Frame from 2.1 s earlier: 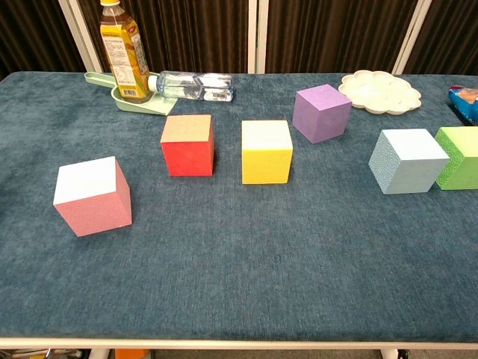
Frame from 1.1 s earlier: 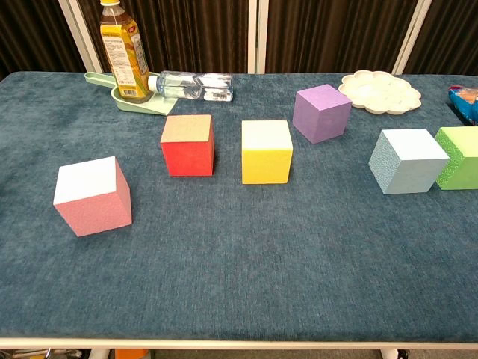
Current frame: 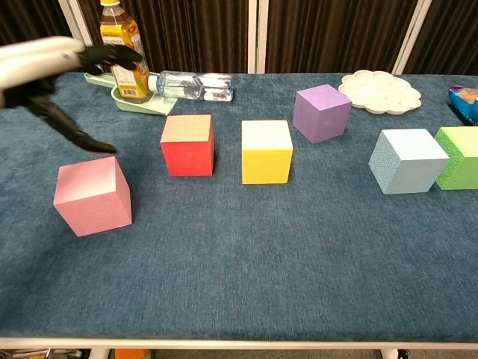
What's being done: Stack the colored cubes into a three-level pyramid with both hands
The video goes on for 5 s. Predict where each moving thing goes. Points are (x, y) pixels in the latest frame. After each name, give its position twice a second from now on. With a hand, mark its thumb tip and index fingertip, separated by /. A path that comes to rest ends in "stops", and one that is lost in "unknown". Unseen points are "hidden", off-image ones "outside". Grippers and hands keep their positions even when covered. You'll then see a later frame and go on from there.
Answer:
red cube: (188, 145) (188, 145) (188, 146) (188, 146) (194, 146) (208, 152) (217, 154) (219, 153) stops
left robot hand: (115, 150)/(134, 68) (164, 157)/(175, 91) (183, 159)/(186, 117) (191, 154)/(190, 118) (200, 154)/(195, 118) (213, 157)/(209, 122) (223, 159)/(218, 125) (226, 158)/(220, 123) stops

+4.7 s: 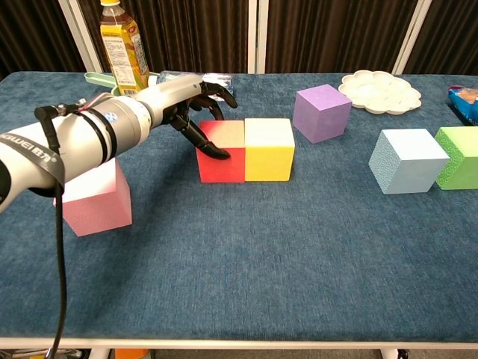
left robot hand: (229, 156)/(222, 122) (228, 156)/(221, 121) (229, 156)/(222, 122) (231, 156)/(223, 122) (230, 156)/(222, 121) (230, 156)/(222, 122) (231, 156)/(223, 121) (230, 159)/(227, 114) (227, 159)/(229, 101) (187, 141)/(190, 69) (96, 126)/(101, 39)

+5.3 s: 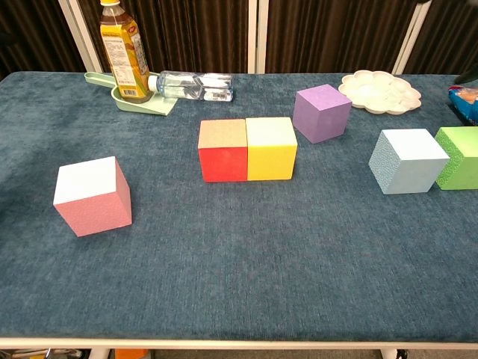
purple cube: (321, 113) (321, 113) (322, 113) (325, 106) (329, 91) (354, 106) (348, 121) (344, 131) (338, 146) (333, 150) (328, 148)
right robot hand: (454, 82)/(418, 3) (388, 115)/(352, 54) (347, 123)/(322, 76) (337, 116)/(323, 78) (343, 102)/(332, 58) (362, 116)/(356, 74) (355, 132)/(351, 89) (350, 142)/(348, 101) (343, 157)/(340, 116) (336, 160)/(327, 120) (328, 157)/(320, 119)

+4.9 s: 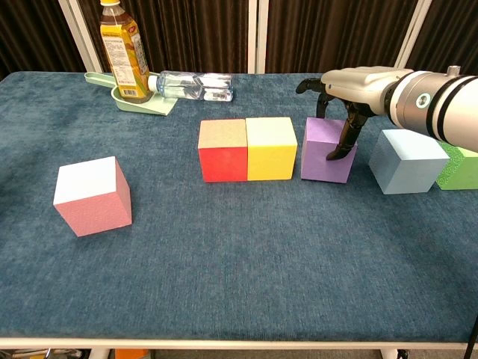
purple cube: (328, 149) (330, 146) (326, 145) (320, 147) stops
right robot hand: (327, 158)/(320, 120) (330, 155)/(321, 116) (326, 156)/(315, 116) (321, 157)/(310, 118) (319, 158)/(308, 119) (317, 157)/(305, 118) (315, 158)/(303, 119) (315, 159)/(304, 119) (317, 163)/(302, 118) (328, 163)/(303, 108) (346, 142)/(324, 85)

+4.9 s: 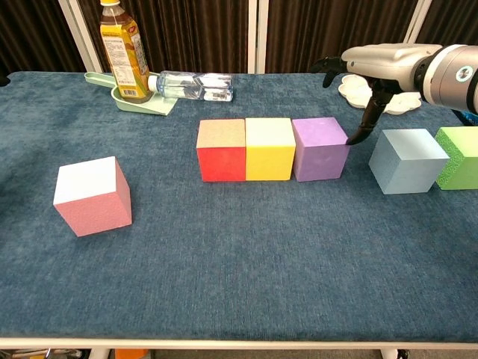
purple cube: (320, 148) (316, 147) (316, 147) (316, 147) (316, 147) (315, 147) (308, 147) stops
left robot hand: (9, 81)/(0, 2) outside outside outside (7, 75)/(0, 0) (9, 76)/(0, 0) (9, 77)/(0, 0) (10, 77)/(0, 0) outside (25, 75)/(11, 0) (28, 81)/(14, 1)
right robot hand: (347, 143)/(325, 86) (340, 136)/(318, 79) (332, 143)/(309, 86) (353, 136)/(334, 80) (347, 140)/(328, 86) (342, 141)/(320, 91) (335, 143)/(312, 91) (337, 140)/(321, 85) (402, 120)/(365, 69) (445, 141)/(398, 88) (443, 165)/(399, 112)

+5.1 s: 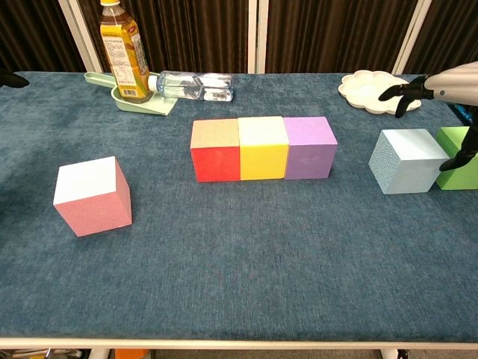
light blue cube: (407, 161) (409, 159) (400, 117) (338, 95) (303, 99) (298, 102) (296, 103) (294, 103) (293, 105) (291, 106) (289, 108)
left robot hand: (28, 83)/(15, 2) (29, 88)/(16, 4) (26, 82)/(13, 2) (21, 76)/(7, 0) (16, 74)/(3, 0) (14, 74)/(1, 0) (12, 74)/(0, 0) stops
right robot hand: (441, 168)/(397, 116) (425, 171)/(403, 129) (418, 130)/(395, 81) (354, 103)/(334, 58) (315, 105)/(299, 63) (308, 109)/(293, 68) (304, 110)/(290, 70) (302, 110)/(286, 70) (301, 112)/(286, 72) stops

